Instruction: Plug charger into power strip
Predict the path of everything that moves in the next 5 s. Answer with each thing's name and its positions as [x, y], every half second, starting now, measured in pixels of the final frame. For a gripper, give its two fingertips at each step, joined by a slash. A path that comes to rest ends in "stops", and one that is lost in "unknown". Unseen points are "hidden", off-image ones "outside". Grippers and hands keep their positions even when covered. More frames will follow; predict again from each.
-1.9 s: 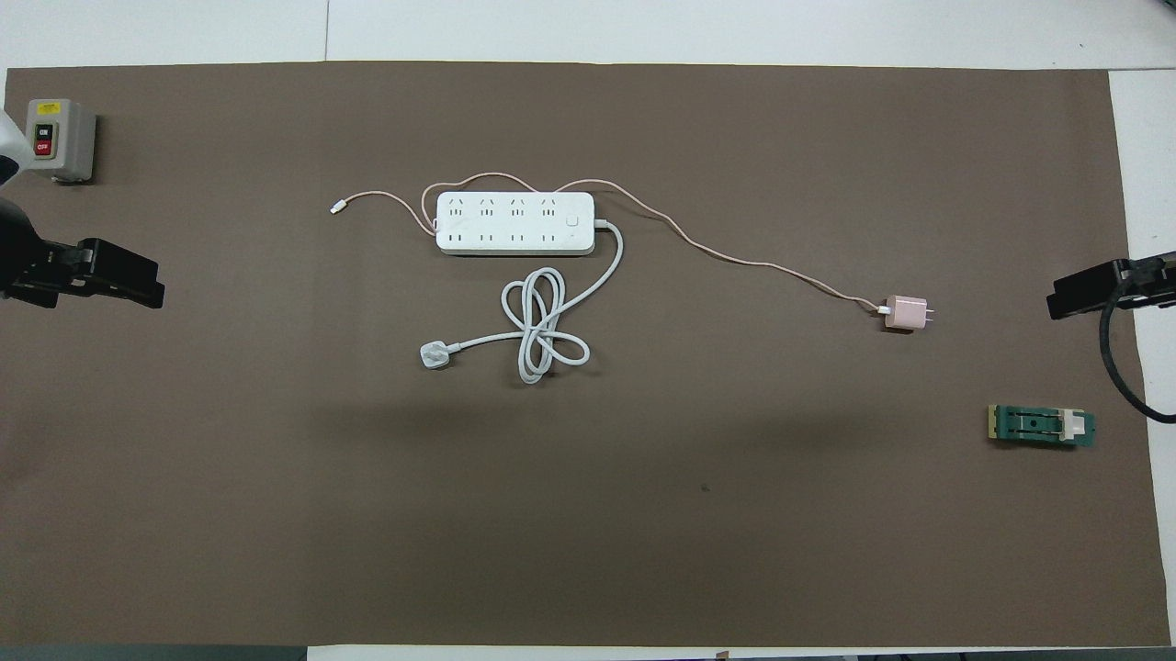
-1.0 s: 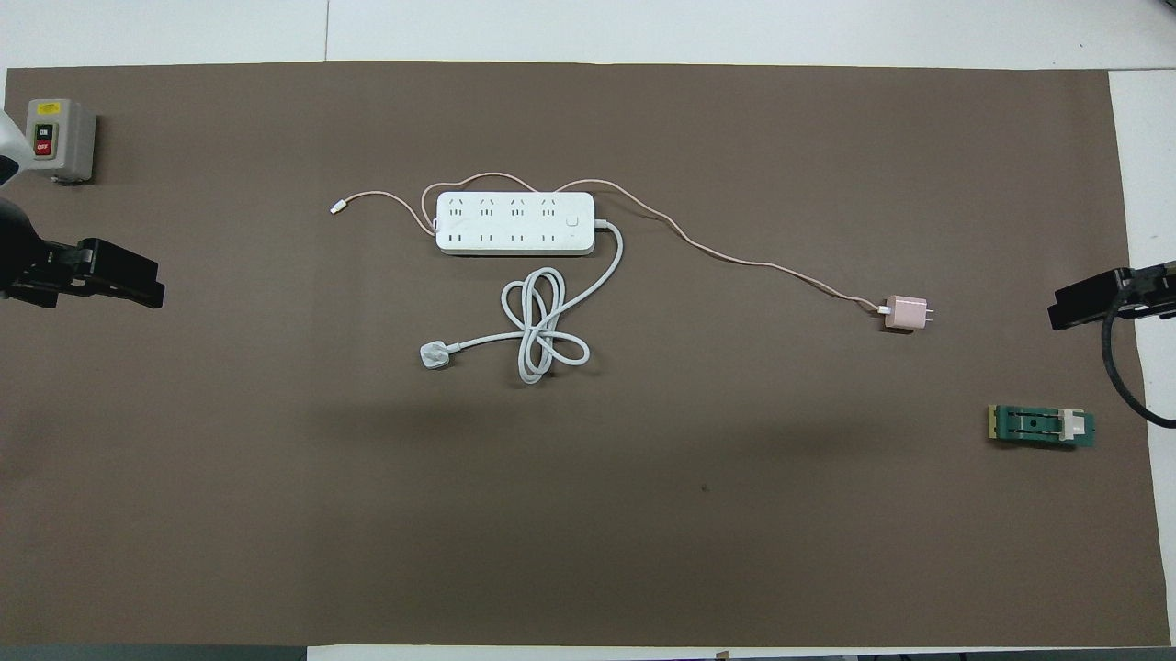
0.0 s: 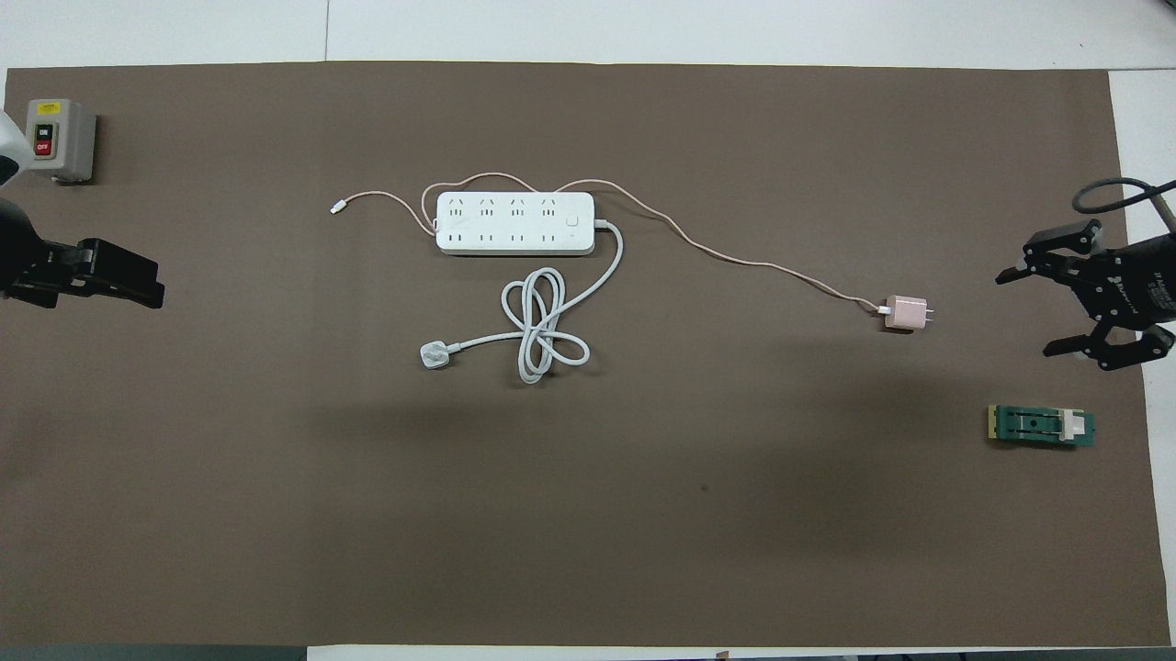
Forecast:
pink charger: [906, 314] [906, 314] [906, 314] [906, 314] [901, 311] [897, 310] [868, 303] [809, 263] [683, 245] [544, 254] [484, 263]
robot's left gripper: [152, 296]/[52, 297] [152, 296]/[52, 297] [152, 296]/[52, 297] [152, 296]/[52, 297] [152, 296]/[52, 297] [152, 296]/[52, 297] [152, 296]/[52, 297] [152, 296]/[52, 297] [152, 296]/[52, 297] [161, 297]/[61, 296] [185, 300]/[95, 304]
robot's right gripper: [1023, 340]/[988, 272] [947, 344]/[927, 279] [923, 340]/[906, 277] [921, 340]/[902, 279] [911, 336]/[898, 289] [906, 325]/[897, 293] [872, 318]/[863, 285] [797, 278]/[787, 242] [664, 265]/[657, 226] [548, 281]/[542, 239] [492, 291]/[488, 248]

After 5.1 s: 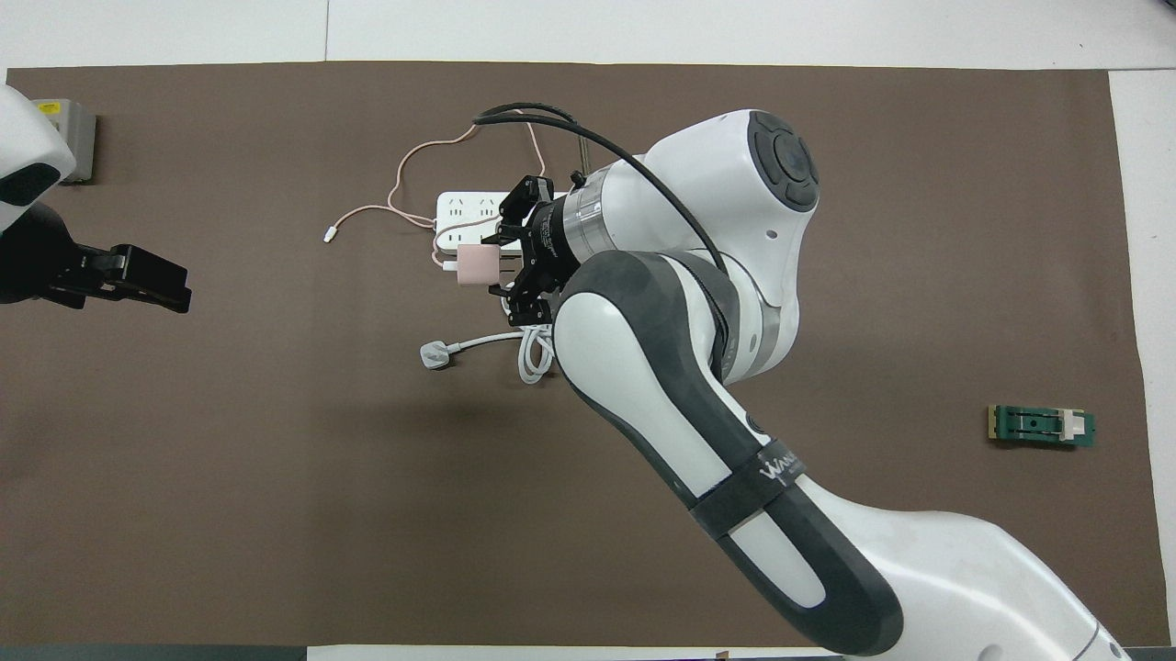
pink charger: [478, 264] [481, 264] [483, 266] [483, 266] [483, 266] [483, 266] [483, 266] [483, 266] [482, 265] [475, 260] [436, 241]
robot's left gripper: [182, 300]/[103, 308] [236, 264]/[208, 278] [320, 243]/[329, 276] [392, 253]/[406, 286] [431, 260]/[439, 282] [457, 255]/[466, 276] [471, 256]/[478, 273] [476, 261]/[483, 276] [490, 273]/[493, 279] [485, 270]/[488, 275] [414, 239]/[414, 243]
robot's right gripper: [494, 290]/[490, 247] [497, 288]/[493, 246] [499, 290]/[495, 248] [499, 290]/[495, 248] [499, 290]/[495, 248] [499, 290]/[495, 248] [499, 290]/[495, 248] [499, 290]/[495, 248] [498, 289]/[495, 247] [506, 296]/[501, 231] [582, 249]/[584, 170]

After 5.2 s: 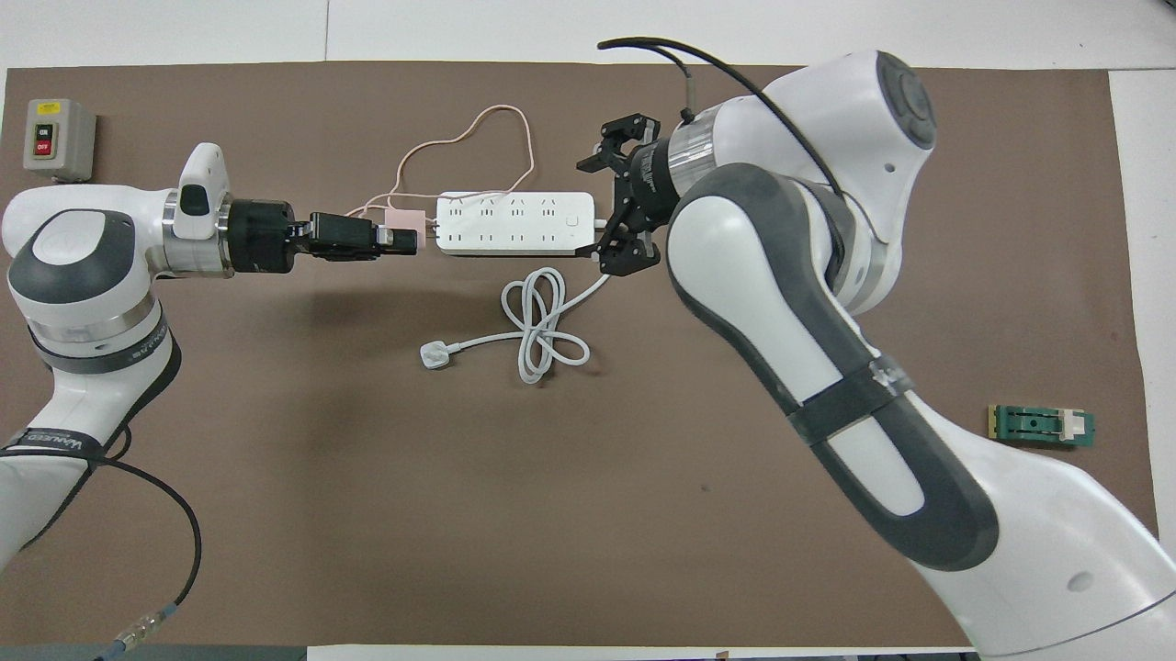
pink charger: [406, 228] [380, 191] [417, 185] [430, 189] hidden hidden hidden hidden hidden hidden hidden
robot's left gripper: [384, 220]/[378, 223] [395, 199]/[382, 193] [424, 208]/[411, 193] [420, 209]/[409, 192] [434, 218]/[426, 200] [438, 223]/[434, 203] [437, 226]/[434, 206] [438, 235]/[435, 216] [439, 244]/[435, 225] stops
robot's right gripper: [639, 221]/[640, 138] [816, 237]/[786, 155] [928, 250]/[856, 203] [1078, 248]/[980, 247] [1133, 301]/[1029, 304] stops

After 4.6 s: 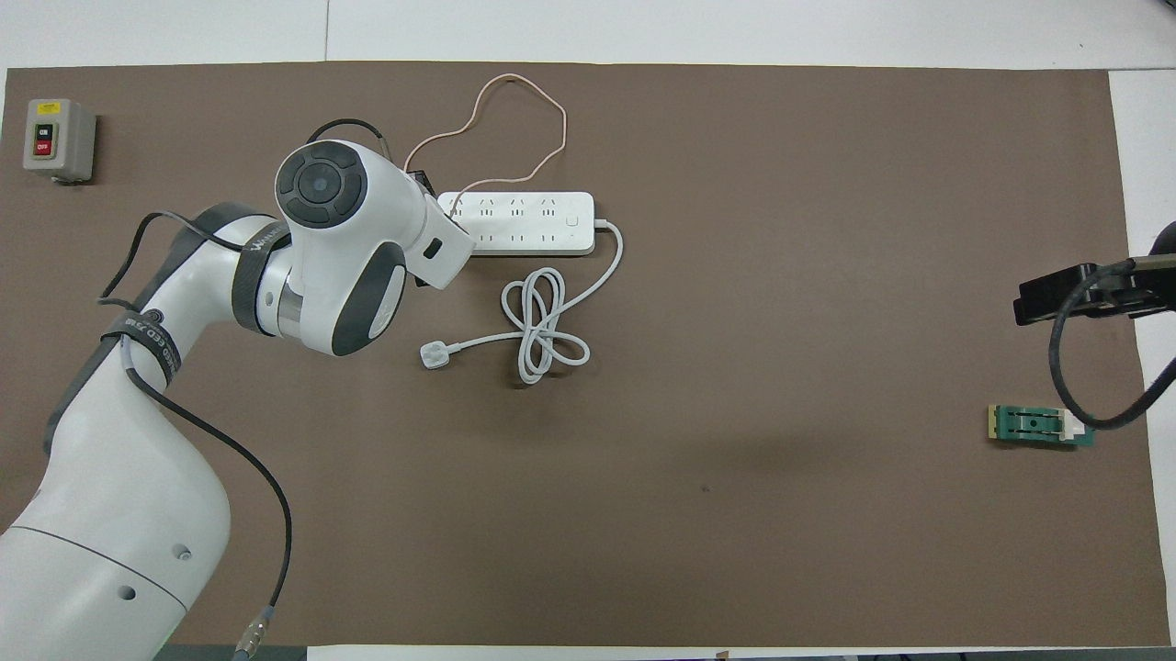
robot's left gripper: [441, 246]/[438, 227] [441, 245]/[438, 225] [442, 245]/[441, 226] [441, 244]/[441, 225] [442, 244]/[441, 225] [442, 245]/[443, 226] [442, 245]/[442, 226] [442, 245]/[441, 226] [441, 265]/[437, 215] [409, 230]/[397, 161] [345, 230]/[314, 153]

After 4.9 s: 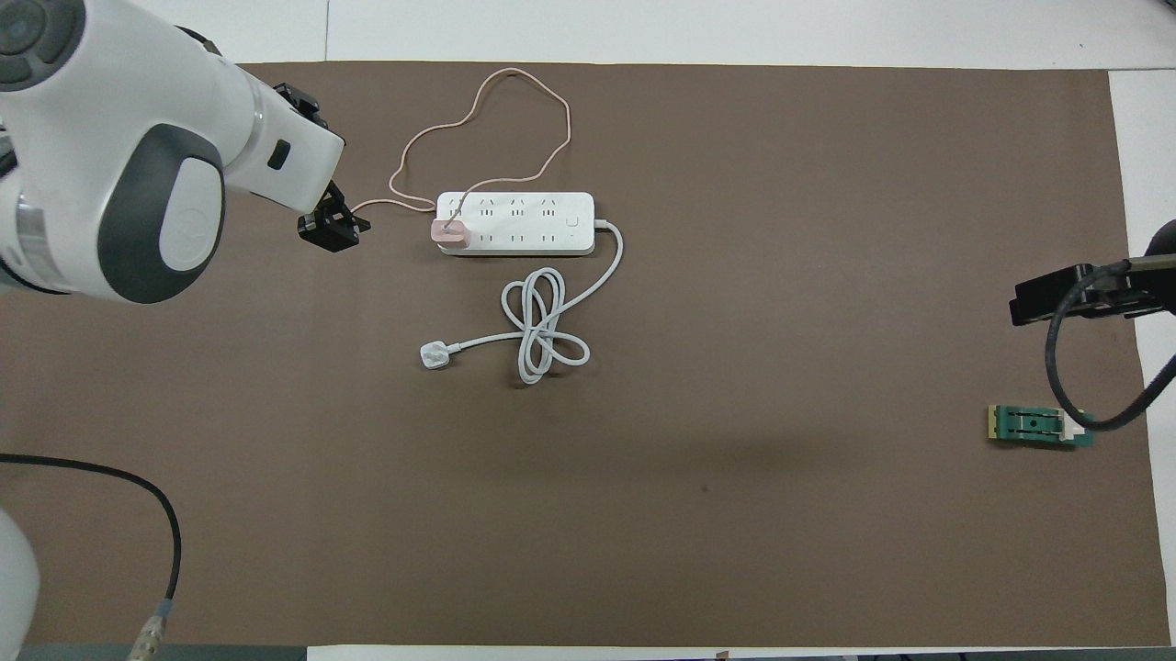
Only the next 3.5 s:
robot's left gripper: [357, 225]/[331, 148] [233, 268]/[175, 193] [172, 265]/[91, 222] [145, 244]/[53, 225] [129, 263]/[36, 258] [133, 291]/[36, 283] [119, 281]/[16, 273] [113, 277]/[8, 273]

